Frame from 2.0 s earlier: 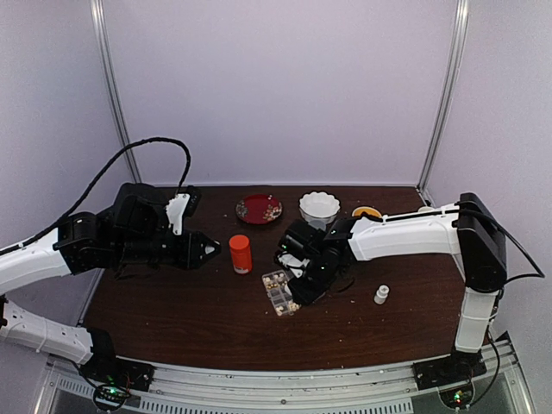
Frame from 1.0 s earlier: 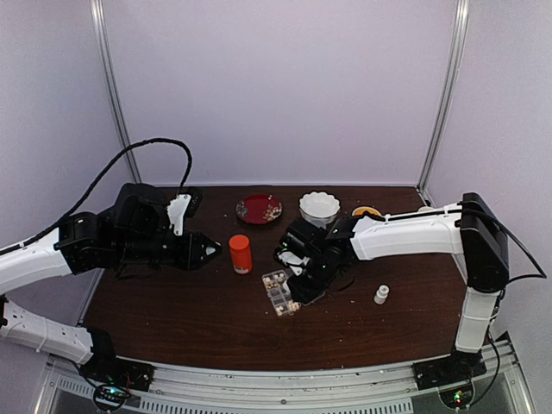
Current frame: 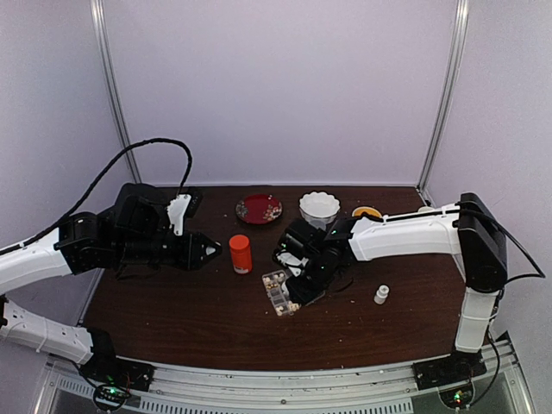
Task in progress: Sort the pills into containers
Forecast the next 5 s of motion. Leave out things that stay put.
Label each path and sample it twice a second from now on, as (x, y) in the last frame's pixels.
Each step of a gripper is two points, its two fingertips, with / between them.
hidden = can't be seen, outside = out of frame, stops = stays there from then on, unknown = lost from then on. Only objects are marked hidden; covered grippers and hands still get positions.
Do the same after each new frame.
white pill bottle: (291, 287) (286, 288) (282, 287) (282, 289) (283, 290) (283, 291) (281, 290) (286, 293) (290, 272) (335, 194) (315, 209)
white bottle cap: (212, 249) (212, 249) (212, 249) (212, 249) (212, 249) (212, 249) (212, 249) (212, 249) (212, 249) (214, 249) (226, 246)
robot's right gripper: (294, 299)/(302, 292) (288, 301)/(296, 295) (285, 301)/(292, 295) (285, 302)/(293, 296) (285, 303)/(294, 296) (285, 303)/(293, 297) (284, 303)/(292, 296) (289, 305)/(297, 299) (289, 284)/(296, 277) (319, 207)/(326, 197) (308, 228)/(314, 215)

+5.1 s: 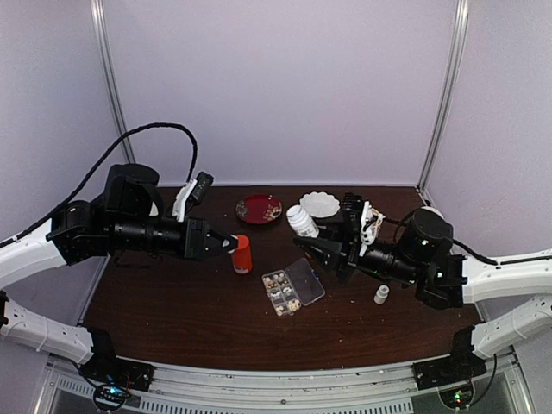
white pill bottle: (303, 223) (268, 252) (266, 254) (265, 255) (268, 258) (272, 261) (272, 263) (271, 266) (269, 263) stops
white bottle cap: (231, 244) (246, 234) (249, 241) (251, 247) (254, 251) (257, 254) (257, 257) (256, 259) (255, 257) (255, 251) (258, 252)
robot's left gripper: (229, 243)/(235, 243) (246, 234)/(249, 232) (246, 237)/(249, 236) (249, 245)/(253, 244) (253, 252)/(258, 251) (256, 254)/(261, 253) (255, 259)/(260, 257) (253, 259)/(258, 258) (255, 258)/(260, 256) (255, 254)/(260, 250) (261, 251)/(262, 258)
robot's right gripper: (295, 238)/(301, 224) (264, 265)/(270, 249) (260, 262)/(266, 247) (262, 269)/(267, 254) (267, 271)/(273, 256) (270, 272)/(275, 257) (269, 277)/(274, 262) (267, 278)/(271, 264) (267, 275)/(272, 260) (268, 268)/(273, 253) (268, 279)/(268, 265)

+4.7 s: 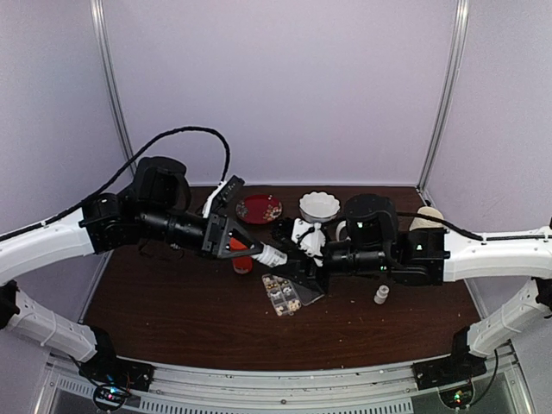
white pill bottle: (271, 256) (272, 267) (274, 279) (274, 265) (276, 258) (296, 254) (299, 240) (284, 240) (271, 247) stops
white bottle cap: (258, 250) (258, 258) (258, 273) (261, 256) (263, 251) (285, 247) (287, 233) (271, 236) (258, 243) stops
robot's left gripper: (258, 252)/(262, 251) (264, 260)/(258, 274) (270, 273)/(261, 286) (269, 252)/(263, 261) (259, 236)/(242, 276) (231, 201)/(244, 256) (235, 209)/(256, 224) (248, 242)/(262, 238) (249, 243)/(262, 238) (250, 244)/(260, 240) (254, 246)/(258, 245)
robot's right gripper: (268, 271)/(271, 256) (271, 288)/(268, 276) (278, 297)/(275, 290) (274, 278)/(274, 275) (275, 273)/(276, 266) (299, 271)/(301, 258) (299, 249)/(306, 233) (282, 252)/(288, 235) (269, 256)/(274, 238) stops

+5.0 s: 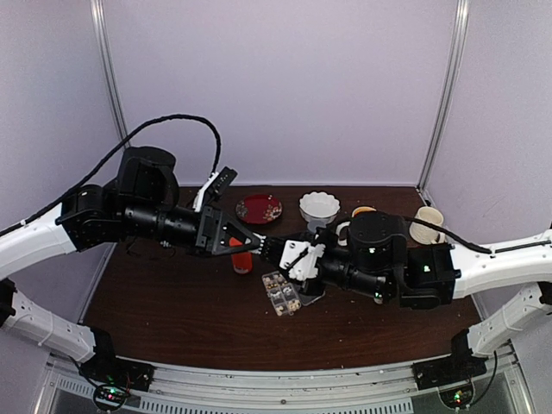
white pill bottle: (267, 247) (270, 255) (269, 260) (265, 262) (268, 256) (277, 250) (290, 244) (286, 238) (271, 241) (265, 245) (264, 243)
white bottle cap: (254, 243) (256, 251) (254, 255) (249, 260) (254, 252) (264, 246) (277, 239) (272, 233) (257, 236) (252, 241) (251, 239)
robot's left gripper: (254, 247)/(258, 246) (257, 260)/(262, 260) (256, 250)/(256, 261) (255, 254)/(250, 270) (258, 246)/(253, 252) (250, 220)/(245, 254) (212, 161)/(236, 206) (232, 219)/(249, 220) (245, 237)/(258, 233) (249, 241)/(259, 236) (250, 242)/(255, 240)
robot's right gripper: (267, 259)/(272, 242) (270, 276)/(272, 259) (270, 275)/(267, 261) (270, 280)/(266, 268) (269, 272)/(269, 262) (281, 267)/(280, 255) (291, 262)/(294, 246) (286, 252)/(291, 235) (272, 252)/(276, 234) (266, 256)/(270, 239) (265, 256)/(269, 238)

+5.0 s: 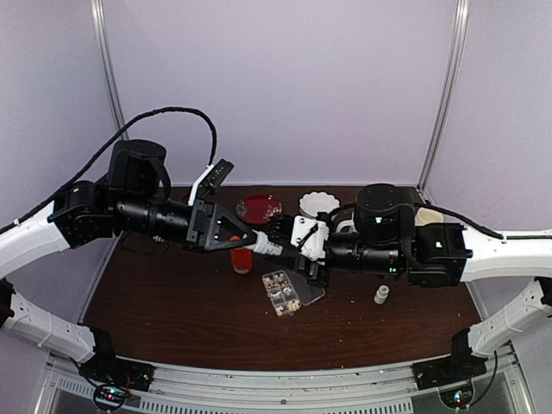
white pill bottle: (264, 243) (262, 245) (243, 252) (196, 270) (189, 283) (193, 288) hidden hidden hidden hidden hidden
white bottle cap: (251, 239) (248, 241) (231, 247) hidden hidden hidden hidden hidden hidden hidden hidden
robot's left gripper: (250, 242)/(255, 240) (248, 244)/(253, 243) (235, 247)/(242, 248) (179, 266)/(189, 267) (180, 278)/(190, 279) (178, 280)/(204, 283) (206, 281)/(211, 282) (234, 298)/(234, 298) (259, 299)/(259, 299) (270, 299)/(270, 299) (274, 302)/(274, 302)
robot's right gripper: (265, 255)/(269, 238) (261, 261)/(264, 245) (261, 273)/(269, 241) (291, 250)/(318, 231) (318, 258)/(349, 251) (320, 271)/(347, 264) (333, 274)/(337, 273) (326, 286)/(326, 286) (318, 288)/(318, 288) (304, 285)/(304, 285) (292, 293)/(292, 293)

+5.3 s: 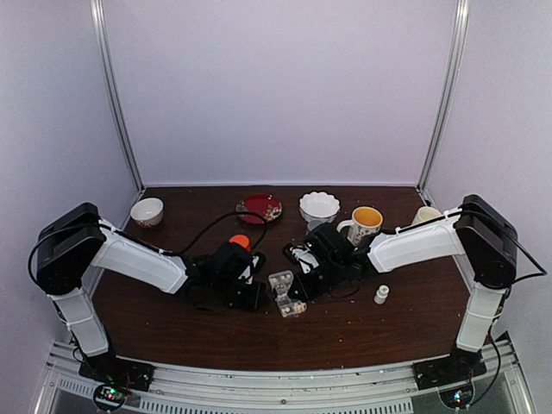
robot's left gripper: (268, 302)/(268, 302) (275, 289)/(275, 289) (283, 293)/(283, 293) (265, 304)/(265, 304) (268, 298)/(268, 298) (268, 299)/(268, 299) (269, 300)/(269, 300) (273, 299)/(273, 299) (267, 282)/(267, 282) (173, 229)/(208, 231) (134, 225)/(168, 232)
robot's right gripper: (290, 295)/(290, 295) (291, 295)/(291, 295) (291, 295)/(291, 295) (291, 294)/(291, 294) (295, 293)/(304, 289) (292, 293)/(304, 288) (292, 291)/(300, 287) (292, 290)/(298, 287) (300, 280)/(309, 276) (360, 230)/(392, 223) (417, 205)/(454, 205)

